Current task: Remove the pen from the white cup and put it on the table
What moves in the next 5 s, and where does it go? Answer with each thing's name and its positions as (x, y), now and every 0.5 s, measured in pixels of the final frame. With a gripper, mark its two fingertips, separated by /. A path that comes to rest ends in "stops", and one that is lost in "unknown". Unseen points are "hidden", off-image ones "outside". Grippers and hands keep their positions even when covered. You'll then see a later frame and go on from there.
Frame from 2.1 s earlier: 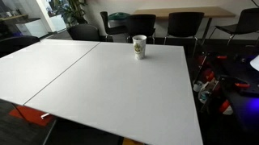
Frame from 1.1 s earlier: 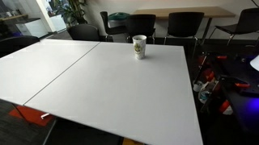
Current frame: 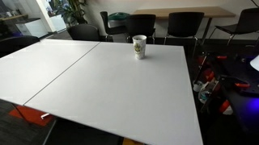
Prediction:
gripper: outside outside outside outside outside/(156, 1) (144, 8)/(153, 11) (142, 18)/(149, 22) (141, 22)/(147, 26) (141, 27)/(146, 30) (141, 32)/(145, 34) (139, 33)/(143, 36)

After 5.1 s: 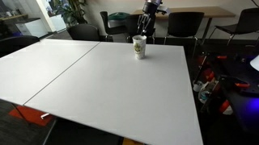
black and grey marker pen: hidden hidden hidden hidden hidden hidden hidden hidden (139, 40) (139, 32) (135, 22)
gripper: (139, 33)/(142, 36) (137, 36)/(141, 39) (137, 38)/(140, 40) (137, 39)/(140, 42) (136, 40)/(139, 42) (137, 42)/(138, 43) (137, 41)/(138, 43) (137, 39)/(138, 40) (138, 34)/(139, 35) (138, 24)/(140, 25) (134, 12)/(136, 14)

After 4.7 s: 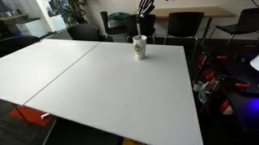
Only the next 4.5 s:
black and grey marker pen: (139, 29) (132, 20) (122, 22) (113, 32) (112, 37) (112, 44) (112, 52) (109, 56) (104, 54) (101, 51)
gripper: (138, 20)/(139, 21) (132, 10)/(134, 11) (121, 10)/(122, 12) (110, 22)/(112, 24) (107, 30)/(109, 31) (109, 34)/(110, 36) (109, 40)/(110, 42) (106, 36)/(110, 43) (104, 24)/(108, 32) (108, 16)/(112, 25)

